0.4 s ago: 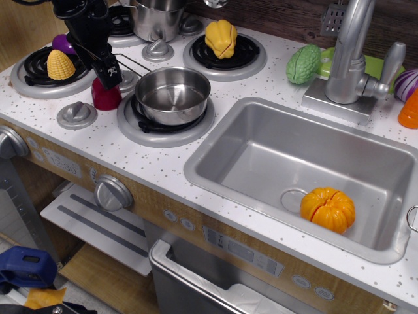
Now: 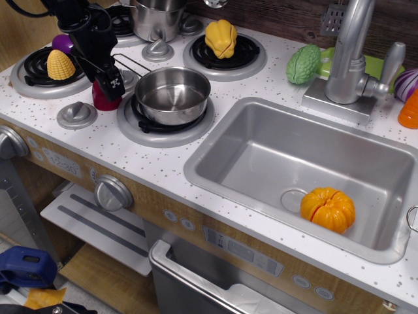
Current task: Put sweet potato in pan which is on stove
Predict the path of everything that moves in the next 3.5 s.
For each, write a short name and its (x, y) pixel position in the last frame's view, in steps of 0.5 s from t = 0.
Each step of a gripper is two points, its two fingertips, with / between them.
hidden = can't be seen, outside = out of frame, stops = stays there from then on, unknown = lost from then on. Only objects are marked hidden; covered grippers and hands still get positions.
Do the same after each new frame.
dark red sweet potato piece: (106, 94) (106, 93) (105, 93) (107, 76) (122, 61) (151, 65) (163, 75) (162, 96)
black robot gripper: (115, 99)/(94, 82) (113, 103)/(95, 86) (112, 107)/(95, 91) (115, 92)/(98, 76) (132, 77)/(112, 61) (164, 80)/(141, 65) (176, 90)/(151, 75) (177, 97)/(150, 82)

